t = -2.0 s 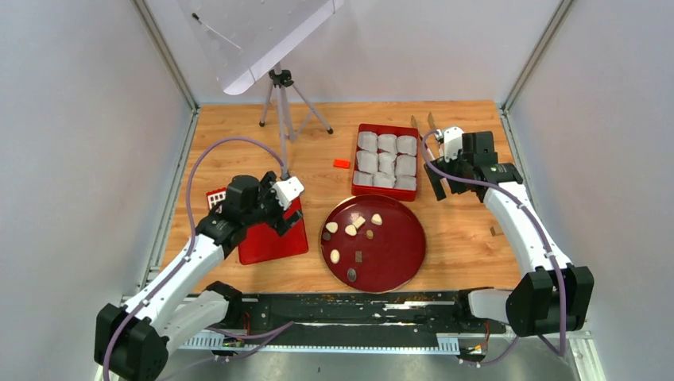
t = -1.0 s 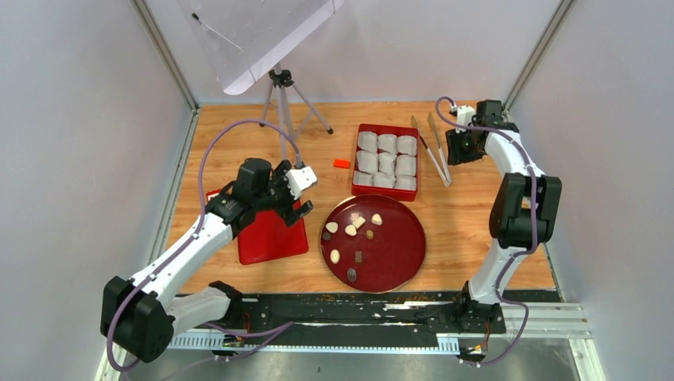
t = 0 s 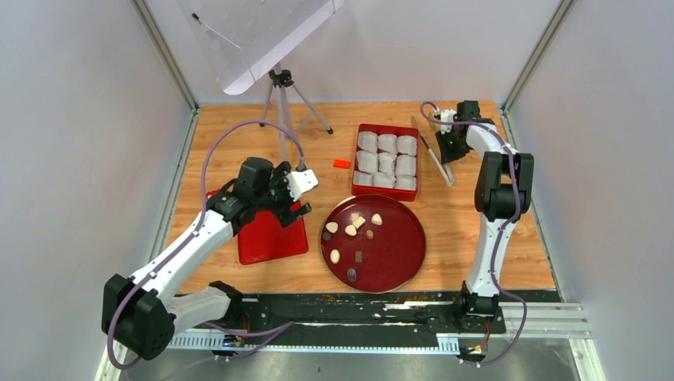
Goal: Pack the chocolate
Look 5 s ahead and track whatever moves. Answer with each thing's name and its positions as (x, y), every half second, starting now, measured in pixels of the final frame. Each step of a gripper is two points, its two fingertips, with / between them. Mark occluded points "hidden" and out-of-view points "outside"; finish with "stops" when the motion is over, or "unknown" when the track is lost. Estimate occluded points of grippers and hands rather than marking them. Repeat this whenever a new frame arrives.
metal tongs with white handle: (433, 150) (440, 147) (418, 153) (398, 173) (394, 176) (379, 182) (378, 184) (380, 180) stops
robot's left gripper: (291, 186)/(304, 212) (325, 149)/(331, 181) (365, 129)/(363, 159) (353, 157)/(348, 174) (341, 175)/(340, 178) (327, 174)/(327, 174) (330, 189)/(330, 189) (335, 188)/(335, 188) stops
robot's right gripper: (444, 162)/(448, 161) (469, 150)/(470, 150) (426, 172)/(427, 171) (402, 178)/(403, 177) (403, 179)/(403, 178) (393, 188)/(405, 163) (384, 182)/(394, 157) (383, 189)/(390, 166) (384, 185)/(389, 165) (380, 189)/(382, 171) (380, 189)/(382, 180)

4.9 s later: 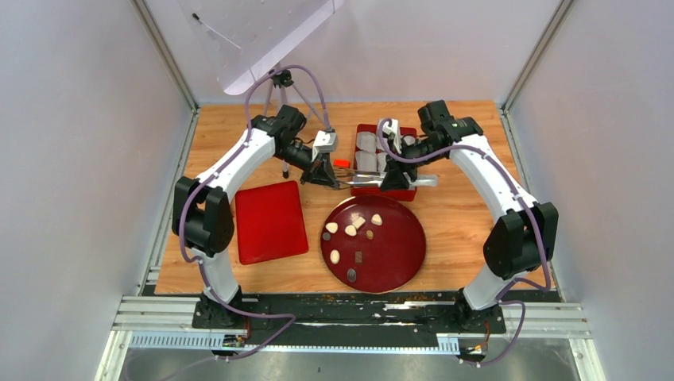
metal tongs with white handle: (384, 179) (385, 181) (386, 183) (386, 183) (391, 190) (404, 198) (415, 202) (419, 211) (417, 215) (416, 211) (413, 187)
white heart chocolate: (376, 219) (376, 219) (376, 219) (376, 219) (376, 219) (376, 219) (376, 219) (376, 219) (376, 219) (376, 212) (373, 186)
robot's left gripper: (340, 187)/(340, 187) (340, 187)/(340, 187) (341, 187)/(341, 187) (342, 186)/(342, 186) (335, 168)/(336, 191) (300, 192)/(314, 213) (300, 186)/(317, 204) (299, 185)/(317, 202) stops
robot's right gripper: (380, 189)/(382, 179) (381, 193)/(383, 180) (383, 199)/(385, 184) (385, 191)/(387, 184) (393, 200)/(395, 194) (408, 206)/(410, 198) (417, 213)/(422, 204) (419, 222)/(425, 211) (420, 227)/(426, 217) (419, 226)/(423, 219) (417, 192)/(422, 184)

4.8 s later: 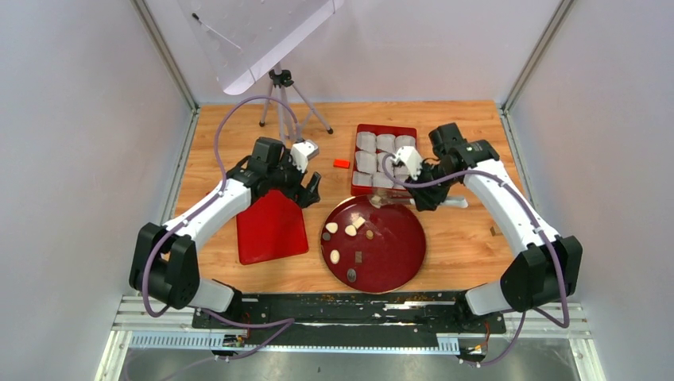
metal tongs with white handle: (417, 201) (404, 158) (397, 144) (397, 142) (406, 144) (406, 191) (399, 207) (395, 203) (395, 203) (406, 179) (414, 157)
white heart chocolate: (376, 201) (368, 152) (366, 141) stops
white rectangular chocolate: (359, 222) (359, 222) (359, 222) (359, 222) (359, 222) (359, 222) (359, 222) (359, 222) (361, 221) (367, 186) (376, 158)
robot's right gripper: (419, 209)/(423, 201) (407, 164)/(413, 157) (402, 152)/(408, 147) (399, 151)/(406, 144) (407, 153)/(413, 147) (418, 211)/(421, 201) (408, 213)/(407, 199) (410, 210)/(405, 196) (406, 208)/(402, 200) (412, 186)/(412, 177) (421, 156)/(425, 149)

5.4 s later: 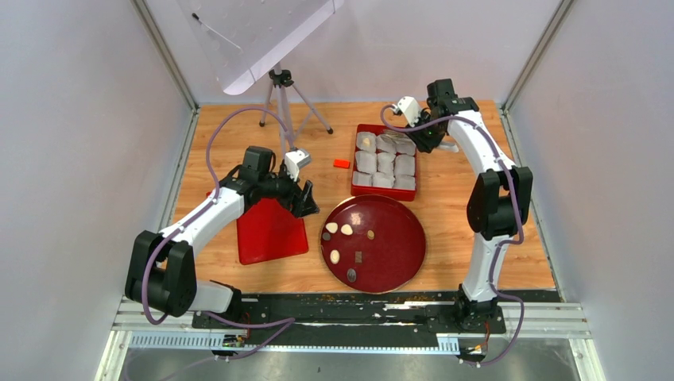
metal tongs with white handle: (418, 142) (418, 139) (416, 167) (415, 210) (415, 223) (414, 218) (417, 194) (418, 179) (409, 202) stops
round caramel-brown chocolate: (370, 234) (370, 234) (370, 234) (370, 234) (370, 234) (369, 230) (366, 222) (363, 217) (362, 217) (363, 214) (363, 207)
robot's right gripper: (422, 150)/(426, 144) (418, 146)/(424, 139) (419, 171)/(423, 163) (420, 233)/(420, 222) (419, 232)/(419, 219) (420, 234)/(420, 225) (419, 188)/(421, 180) (413, 203)/(414, 196) (412, 215)/(413, 204) stops

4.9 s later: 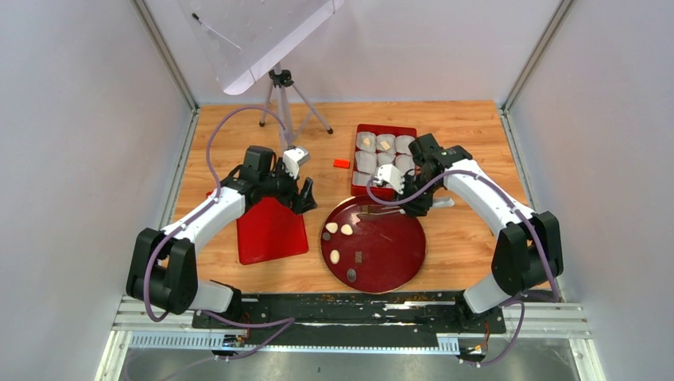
metal tongs with white handle: (405, 207) (403, 195) (425, 164) (435, 149) (434, 147) (432, 147) (416, 163) (393, 197) (386, 211) (386, 216) (389, 218)
round caramel-brown chocolate: (363, 211) (361, 196) (392, 158) (405, 141) stops
robot's left gripper: (299, 190)/(316, 205) (299, 190)/(316, 205) (299, 190)/(316, 205) (299, 190)/(316, 205) (299, 189)/(316, 204) (299, 191)/(316, 205) (295, 193)/(313, 208) (266, 201)/(287, 214) stops
robot's right gripper: (410, 216)/(411, 207) (409, 204)/(410, 195) (433, 165)/(439, 158) (435, 155)/(441, 149) (434, 158)/(440, 151) (432, 158)/(440, 150) (406, 173)/(409, 165) (400, 206)/(401, 199) (392, 222)/(392, 214) (392, 226)/(391, 213) (393, 230)/(392, 216)

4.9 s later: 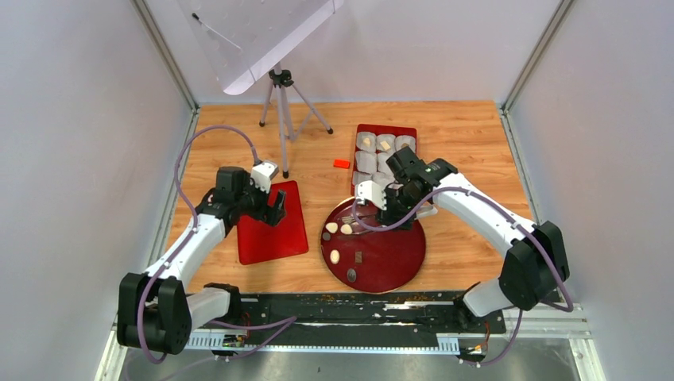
metal tongs with white handle: (389, 218) (388, 217) (400, 179) (399, 168) (398, 165) (399, 162) (405, 168) (400, 239) (399, 245) (399, 244) (396, 230)
white heart chocolate: (347, 229) (347, 225) (356, 174) (363, 164) stops
brown rectangular chocolate: (358, 257) (358, 257) (358, 257) (358, 257) (358, 257) (358, 257) (358, 257) (358, 257) (358, 257) (357, 254) (353, 234)
robot's right gripper: (393, 230)/(392, 216) (393, 225)/(392, 214) (401, 186)/(404, 177) (402, 175)/(406, 166) (402, 173)/(406, 164) (401, 172)/(407, 161) (404, 174)/(408, 164) (408, 245)/(405, 235) (408, 250)/(405, 235) (409, 250)/(406, 238) (404, 233)/(403, 223)

